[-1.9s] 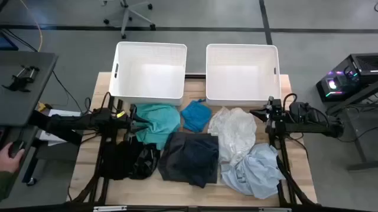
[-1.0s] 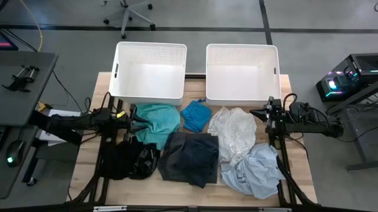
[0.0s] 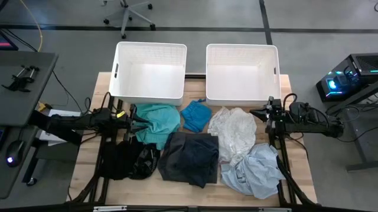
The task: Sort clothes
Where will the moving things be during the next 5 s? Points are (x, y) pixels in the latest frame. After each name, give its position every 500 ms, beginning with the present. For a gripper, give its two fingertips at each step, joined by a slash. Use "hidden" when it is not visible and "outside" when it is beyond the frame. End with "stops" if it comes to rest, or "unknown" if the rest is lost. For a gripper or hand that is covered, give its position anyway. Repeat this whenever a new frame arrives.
white garment: (233, 133) (233, 133) (233, 133) (233, 133) (232, 133) (232, 133) (231, 133) (245, 82) (252, 51) (243, 71) (237, 82)
robot's right gripper: (250, 111)/(250, 111) (251, 107)/(251, 107) (252, 115)/(252, 115) (228, 133)/(228, 133) (240, 135)/(242, 133) (232, 133)/(241, 129) (232, 134)/(232, 133) (244, 79)/(244, 79) (266, 48)/(266, 48) (244, 63)/(246, 62) (242, 72)/(251, 69)

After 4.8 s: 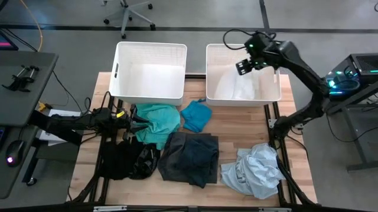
light blue shirt: (253, 171) (253, 171) (253, 171) (250, 165) (243, 154) (241, 87) (238, 65) (234, 74) (232, 79) stops
robot's left gripper: (149, 122)/(148, 126) (149, 122)/(148, 126) (148, 121)/(147, 124) (146, 114)/(145, 116) (146, 112)/(144, 114) (145, 110)/(144, 111) (146, 108)/(144, 109) (145, 108)/(144, 109) (146, 108)/(145, 109) (147, 113)/(146, 113) (161, 131)/(161, 131)
robot's right gripper: (245, 67)/(253, 64) (239, 115)/(244, 108) (253, 163)/(259, 156) (253, 170)/(256, 168) (233, 145)/(233, 145) (246, 49)/(246, 49) outside (235, 62)/(238, 61) (244, 61)/(252, 57) (224, 116)/(226, 108) (226, 145)/(228, 136)

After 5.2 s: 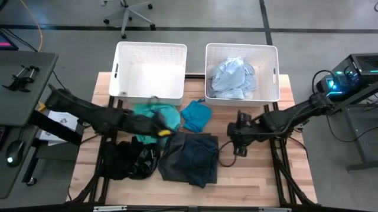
dark navy garment: (199, 161) (199, 161) (198, 161) (190, 144) (170, 103) (150, 62) (147, 79) stops
robot's left gripper: (178, 133)/(178, 133) (206, 146)/(206, 153) (202, 146)/(203, 154) (203, 145)/(204, 145) (192, 103)/(192, 103) (149, 53)/(149, 54) (142, 62)/(147, 66) (170, 98)/(170, 106) (205, 139)/(207, 147) (205, 136)/(207, 145) (199, 150)/(199, 151)
robot's right gripper: (232, 141)/(233, 132) (241, 126)/(243, 117) (243, 122)/(245, 113) (242, 116)/(245, 107) (242, 105)/(247, 96) (241, 93)/(247, 87) (241, 91)/(247, 86) (239, 97)/(244, 91) (238, 109)/(242, 101) (239, 115)/(241, 106) (239, 112)/(242, 103)

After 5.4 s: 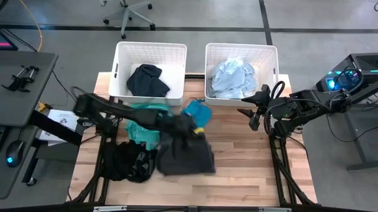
folded dark gray garment: (185, 151) (169, 77) (146, 69) (148, 72) stops
turquoise garment: (150, 124) (150, 124) (150, 124) (150, 124) (150, 124) (150, 124) (150, 124) (156, 126) (170, 126) (183, 121) (197, 115)
robot's left gripper: (198, 135)/(198, 136) (155, 51)/(155, 51) (155, 50)/(155, 50) (146, 53)/(151, 55) (154, 55)/(158, 60) (167, 108)/(168, 112) (153, 125)/(159, 128) (159, 132)/(162, 135) (180, 136)/(180, 136) (188, 126)/(188, 126) (178, 115)/(179, 118)
robot's right gripper: (238, 110)/(241, 101) (236, 108)/(239, 99) (236, 104)/(240, 96) (237, 98)/(242, 93) (231, 101)/(237, 96) (219, 115)/(223, 107) (218, 120)/(220, 111) (214, 125)/(216, 116) (197, 133)/(198, 122) (190, 145)/(188, 134) (199, 112)/(199, 112)

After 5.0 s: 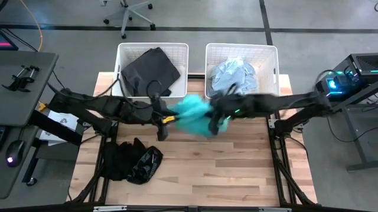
turquoise garment: (197, 115) (222, 91) (238, 76) (240, 75) stops
small bright blue garment: hidden hidden (206, 120) (206, 120) (206, 120) (206, 120) (206, 124) (203, 133) (207, 103) (236, 68) (239, 68)
robot's left gripper: (178, 115)/(179, 118) (168, 107)/(171, 112) (169, 110)/(171, 114) (168, 111)/(171, 115) (168, 111)/(171, 115) (168, 110)/(171, 114) (168, 110)/(171, 114) (168, 115)/(170, 119) (168, 117)/(170, 121) (168, 117)/(170, 121) (167, 120)/(170, 124)
robot's right gripper: (199, 112)/(199, 112) (231, 73)/(231, 73) (240, 83)/(243, 81) (247, 68)/(255, 64) (226, 106)/(228, 97) (207, 136)/(209, 127) (204, 131)/(205, 127) (203, 136)/(203, 136) (214, 95)/(214, 95) (236, 67)/(237, 67) (239, 80)/(244, 78)

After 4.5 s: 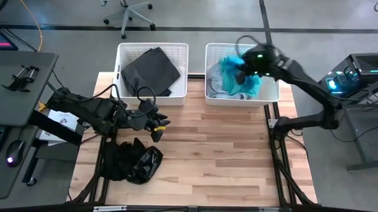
black garment with lettered waistband: (144, 163) (144, 163) (144, 163) (145, 164) (152, 162) (181, 135) (166, 79) (167, 81) stops
robot's left gripper: (168, 117)/(170, 121) (167, 120)/(170, 124) (150, 150)/(152, 154) (151, 165)/(151, 172) (158, 166)/(158, 166) (168, 124)/(168, 124) (156, 61)/(156, 61) (155, 53)/(157, 55) (156, 73)/(160, 77) (145, 136)/(148, 140) (117, 156)/(124, 157)
robot's right gripper: (236, 67)/(237, 67) (239, 80)/(244, 78) (243, 60)/(249, 55) (231, 84)/(235, 79) (219, 96)/(221, 89) (219, 95)/(221, 88) (219, 94)/(222, 87) (219, 97)/(222, 90) (219, 100)/(221, 93) (220, 96)/(223, 89) (220, 96)/(223, 88)

